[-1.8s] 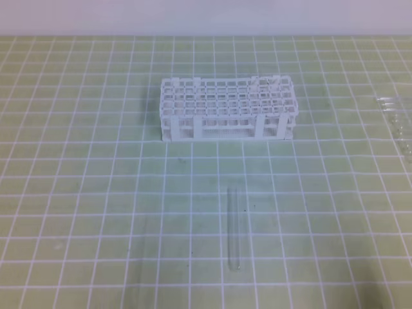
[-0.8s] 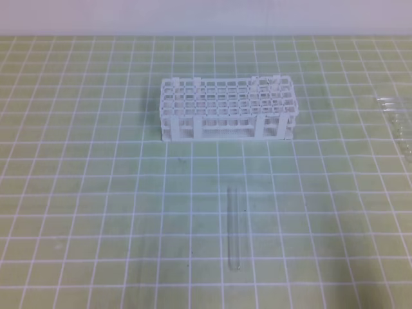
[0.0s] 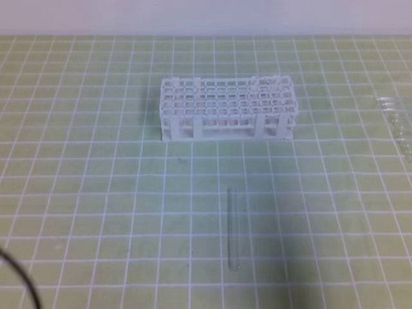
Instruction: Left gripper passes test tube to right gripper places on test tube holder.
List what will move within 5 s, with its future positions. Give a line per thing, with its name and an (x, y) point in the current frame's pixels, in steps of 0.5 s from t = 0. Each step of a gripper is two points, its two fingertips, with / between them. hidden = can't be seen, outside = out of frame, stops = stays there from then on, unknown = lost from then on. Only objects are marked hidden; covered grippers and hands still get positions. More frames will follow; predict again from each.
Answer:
left gripper: outside (132, 216)/(140, 232) (178, 211)/(194, 222) (224, 217)/(250, 222) (227, 230)/(256, 235) (222, 236)/(249, 242) (221, 243)/(247, 250) (221, 248)/(245, 255) (223, 249)/(238, 253) (223, 249)/(234, 254) (220, 247)/(232, 252)

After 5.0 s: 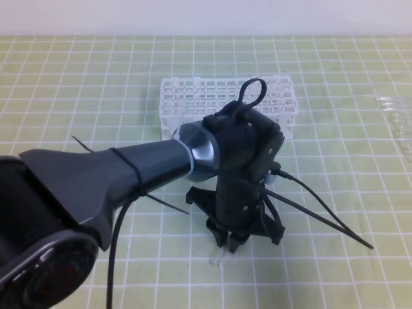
clear glass test tube: (239, 228) (247, 163) (243, 109) (212, 96) (166, 88) (129, 53) (153, 54) (154, 50) (157, 47) (163, 45) (164, 45)
left gripper: (220, 247)/(232, 252) (235, 193)/(249, 200) (230, 141)/(243, 151) (195, 123)/(208, 133) (160, 118)/(176, 127) (132, 85)/(149, 91) (155, 84)/(171, 89) (157, 80)/(173, 85) (160, 76)/(175, 82) (165, 74)/(179, 81) (165, 74)/(180, 82)
right gripper: outside outside outside outside (322, 81)/(330, 67) (257, 3)/(276, 0) (210, 17)/(250, 6) (191, 23)/(230, 11) (172, 26)/(211, 13) (157, 24)/(196, 9) (154, 19)/(192, 5)

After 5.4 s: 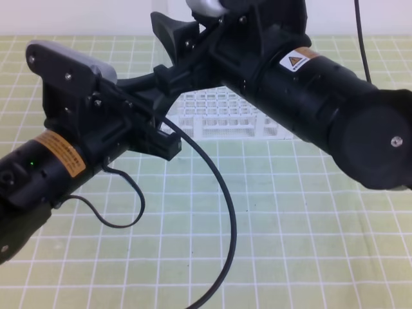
clear glass test tube: (164, 46) (164, 46) (164, 46) (164, 46) (165, 47) (165, 48) (167, 47) (180, 50) (200, 55) (214, 59) (216, 62)
left gripper: (165, 74)/(180, 82) (165, 75)/(180, 83) (165, 75)/(180, 84) (165, 75)/(180, 84) (165, 76)/(181, 85) (166, 77)/(182, 86) (158, 74)/(185, 87) (144, 87)/(171, 100) (131, 113)/(146, 121) (102, 162)/(110, 168) (82, 208)/(91, 215)
right gripper: (153, 14)/(192, 3) (146, 3)/(185, 0) (137, 2)/(176, 0) (131, 6)/(168, 1) (136, 7)/(162, 2) (138, 7)/(158, 3) (140, 7)/(160, 2) (154, 6)/(173, 2) (173, 5)/(193, 2) (187, 6)/(207, 2) (191, 9)/(209, 3)

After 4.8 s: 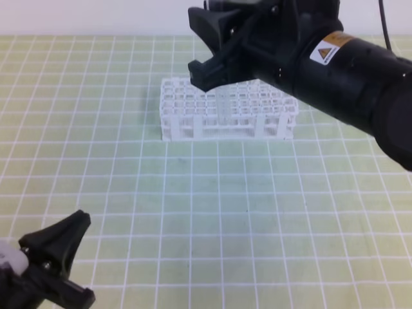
clear glass test tube: (216, 62) (216, 61) (216, 63) (216, 64) (216, 65) (216, 66) (216, 66) (217, 61) (217, 62) (214, 35) (202, 37)
left gripper: (80, 211)/(89, 218) (85, 204)/(93, 211) (97, 205)/(105, 213) (65, 201)/(72, 209) (4, 192)/(9, 200) (25, 243)/(38, 253) (29, 248)/(42, 257) stops
right gripper: (191, 10)/(209, 4) (191, 7)/(209, 2) (190, 10)/(209, 4) (190, 12)/(208, 5) (189, 13)/(208, 6) (189, 14)/(207, 6) (189, 14)/(207, 6) (191, 8)/(209, 2) (191, 8)/(209, 3) (193, 0)/(212, 0) (183, 0)/(200, 0)

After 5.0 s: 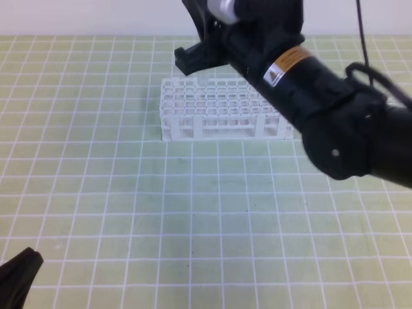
clear glass test tube: (202, 37) (181, 47) (175, 60) (169, 73) (167, 73) (167, 71) (170, 71) (171, 78) (170, 70) (170, 73) (169, 79)
left gripper: (29, 248)/(42, 257) (29, 248)/(42, 257) (29, 248)/(42, 257) (29, 248)/(42, 257) (27, 248)/(40, 257) (25, 248)/(38, 257) (22, 248)/(35, 257) stops
right gripper: (183, 0)/(200, 0) (157, 3)/(173, 0) (149, 18)/(164, 15) (140, 34)/(156, 30) (140, 36)/(156, 33) (143, 36)/(159, 33) (148, 36)/(163, 33) (150, 43)/(164, 41) (150, 35)/(164, 33) (151, 38)/(165, 35) (151, 44)/(165, 41)

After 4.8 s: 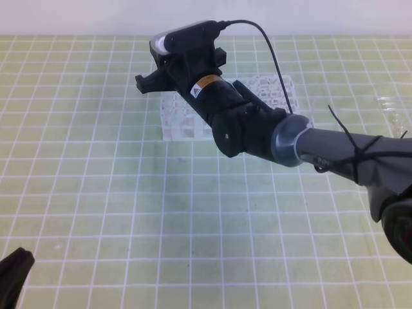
clear glass test tube: (169, 79) (167, 80) (167, 87) (167, 90) (167, 91) (167, 91) (167, 95) (167, 100) stops
right gripper: (151, 42)/(165, 40) (149, 45)/(164, 42) (150, 52)/(164, 49) (150, 55)/(164, 53) (150, 56)/(164, 53) (150, 57)/(164, 54) (147, 58)/(169, 53) (143, 59)/(174, 52) (135, 46)/(170, 39) (172, 30)/(208, 23) (240, 56)/(261, 49)

